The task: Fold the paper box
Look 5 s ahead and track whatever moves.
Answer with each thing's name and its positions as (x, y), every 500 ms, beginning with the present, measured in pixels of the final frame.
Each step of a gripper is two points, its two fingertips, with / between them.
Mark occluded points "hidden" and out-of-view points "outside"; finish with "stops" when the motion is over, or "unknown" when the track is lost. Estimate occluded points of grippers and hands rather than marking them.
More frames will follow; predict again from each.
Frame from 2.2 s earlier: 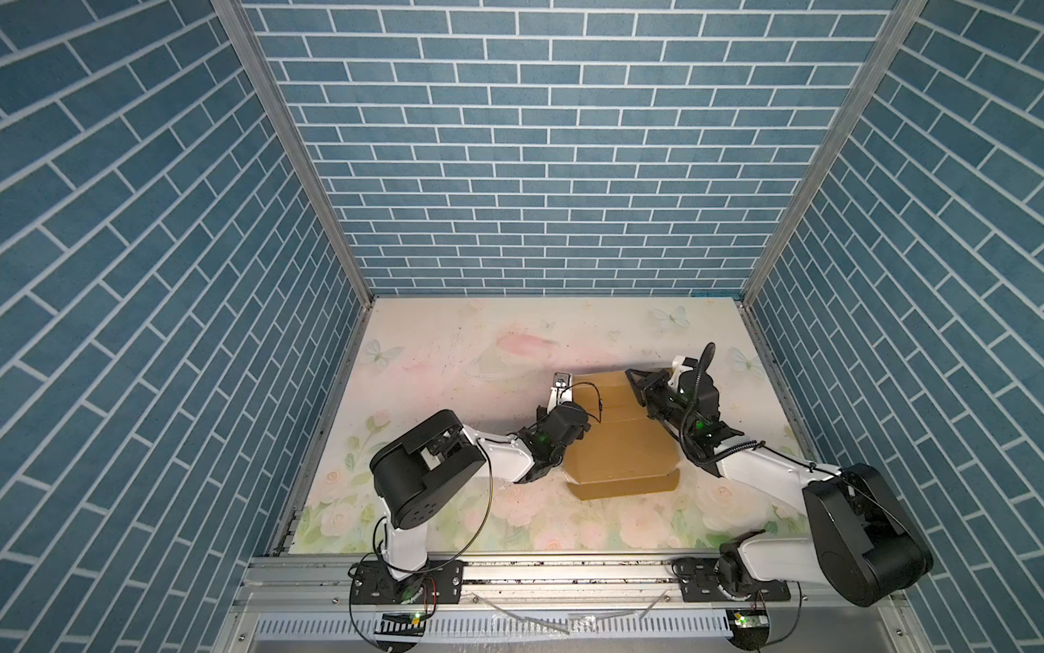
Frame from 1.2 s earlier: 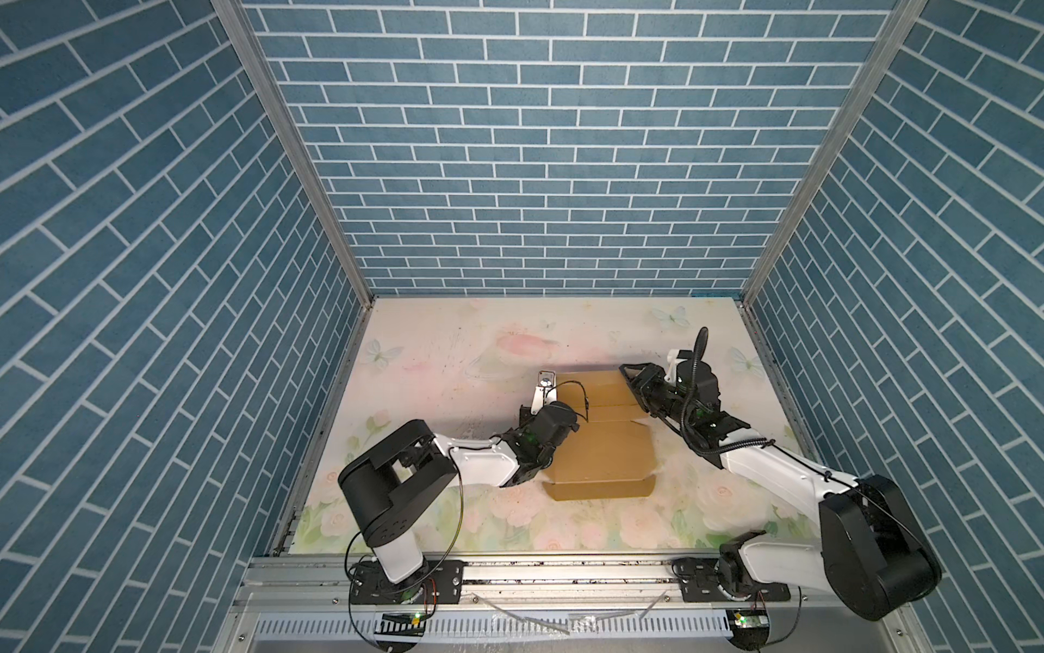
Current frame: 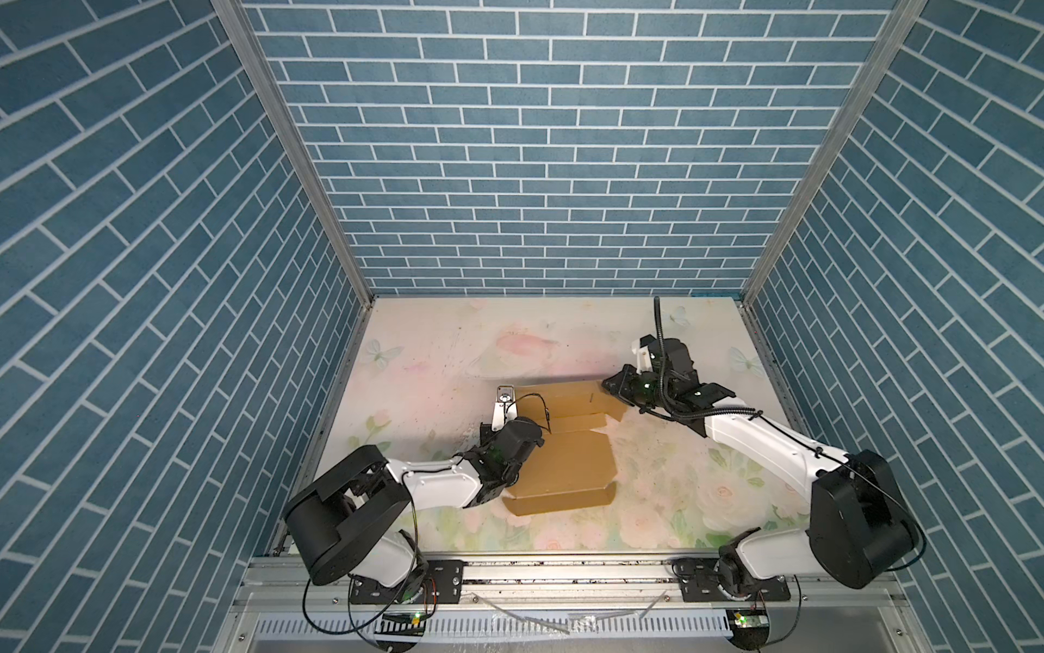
robot's right gripper: (603, 383)/(604, 384) (591, 387)/(591, 387) (591, 386)/(594, 388) (597, 405)/(606, 409) (591, 412)/(603, 417) (589, 416)/(602, 422) (581, 416)/(594, 421) (574, 418)/(586, 422) (569, 415)/(582, 418) (573, 414)/(587, 415) (581, 414)/(596, 414)

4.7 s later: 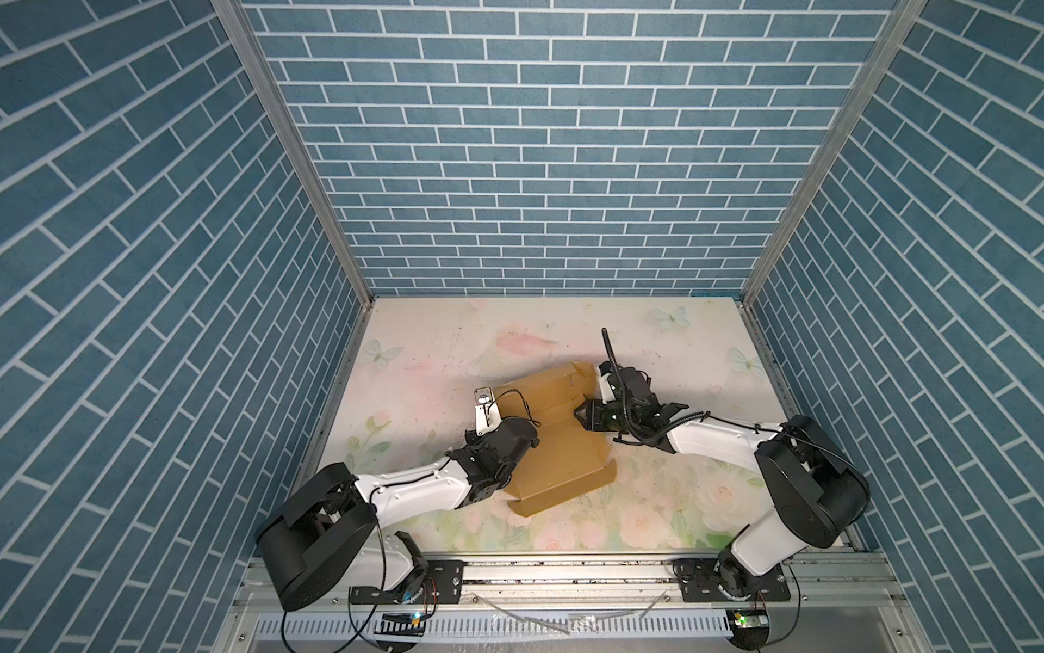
robot's right gripper: (574, 413)/(589, 414) (586, 416)/(601, 415) (593, 424)/(595, 423) (599, 453)/(600, 453) (600, 456)/(601, 456) (610, 413)/(621, 411) (601, 396)/(614, 393) (590, 388)/(598, 385) (592, 388)/(593, 387) (587, 391)/(588, 391) (586, 400)/(587, 400)

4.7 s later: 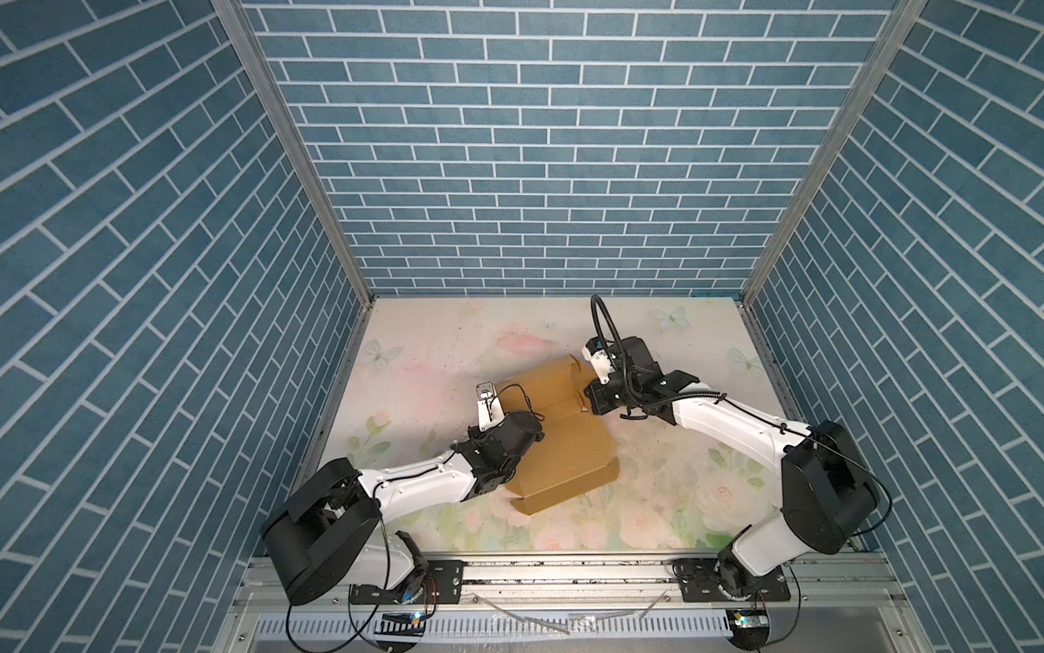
robot's right gripper: (585, 393)/(585, 393) (587, 405)/(588, 405) (584, 411)/(584, 411) (583, 413)/(584, 412) (581, 421)/(589, 418) (581, 423)/(594, 418) (585, 424)/(601, 418) (604, 419)/(621, 413) (605, 423)/(620, 418) (588, 412)/(602, 406) (582, 416)/(595, 409)

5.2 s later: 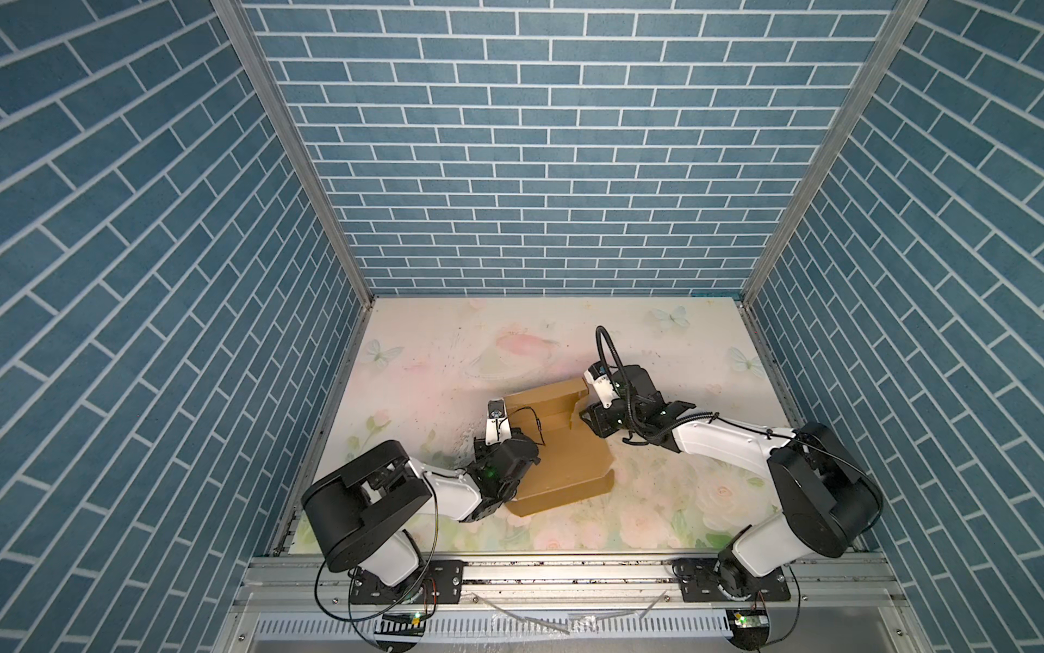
robot's right gripper: (580, 416)/(593, 409) (572, 402)/(583, 396) (576, 397)/(584, 393) (579, 393)/(587, 389) (580, 391)/(586, 388) (582, 395)/(588, 393) (584, 394)/(588, 393) (581, 391)/(589, 389) stops

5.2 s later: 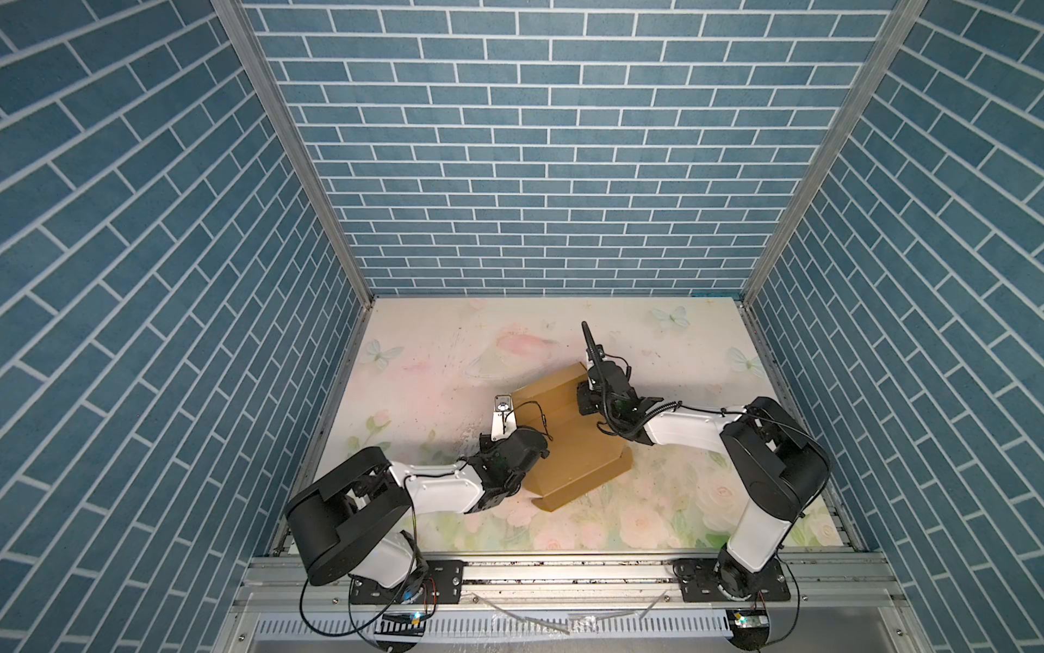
robot's left gripper: (505, 422)/(507, 421) (506, 419)/(508, 419) (515, 409)/(517, 409) (529, 401)/(530, 401) (532, 400)/(534, 400) (537, 398)/(539, 399) (538, 414)/(539, 414) (526, 417)/(536, 420) (514, 380)/(534, 383) (494, 361)/(511, 362) (474, 418)/(488, 417)
robot's right gripper: (580, 385)/(591, 382) (586, 380)/(602, 377) (601, 386)/(620, 383) (603, 379)/(621, 375) (603, 374)/(620, 372) (605, 373)/(621, 371) (603, 374)/(619, 373) (604, 370)/(619, 368) (608, 380)/(623, 379) stops

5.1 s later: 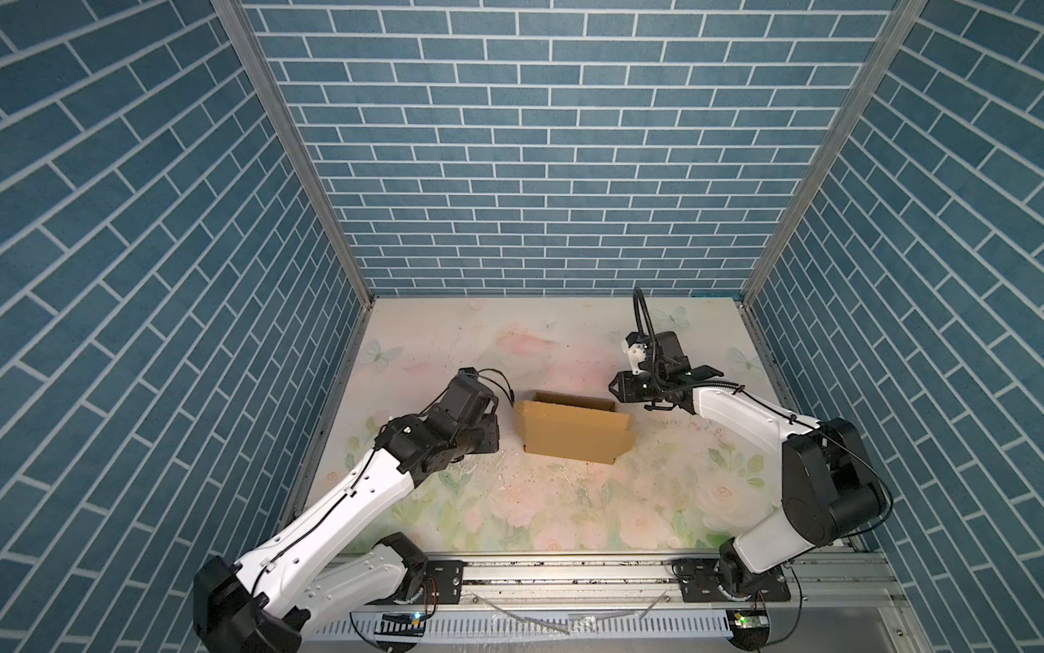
robot's left gripper: (482, 429)/(496, 428) (513, 452)/(526, 452) (529, 437)/(541, 437) (534, 409)/(546, 408) (552, 387)/(563, 386) (560, 367)/(572, 366) (527, 348)/(556, 350) (545, 368)/(574, 380) (557, 393)/(573, 403) (558, 392)/(561, 395) (558, 381)/(559, 382)
robot's right gripper: (610, 387)/(622, 387) (608, 398)/(617, 398) (593, 425)/(600, 423) (581, 428)/(587, 425) (565, 424)/(571, 422) (563, 421)/(569, 419) (582, 410)/(591, 409) (622, 398)/(632, 397) (630, 404)/(640, 404) stops

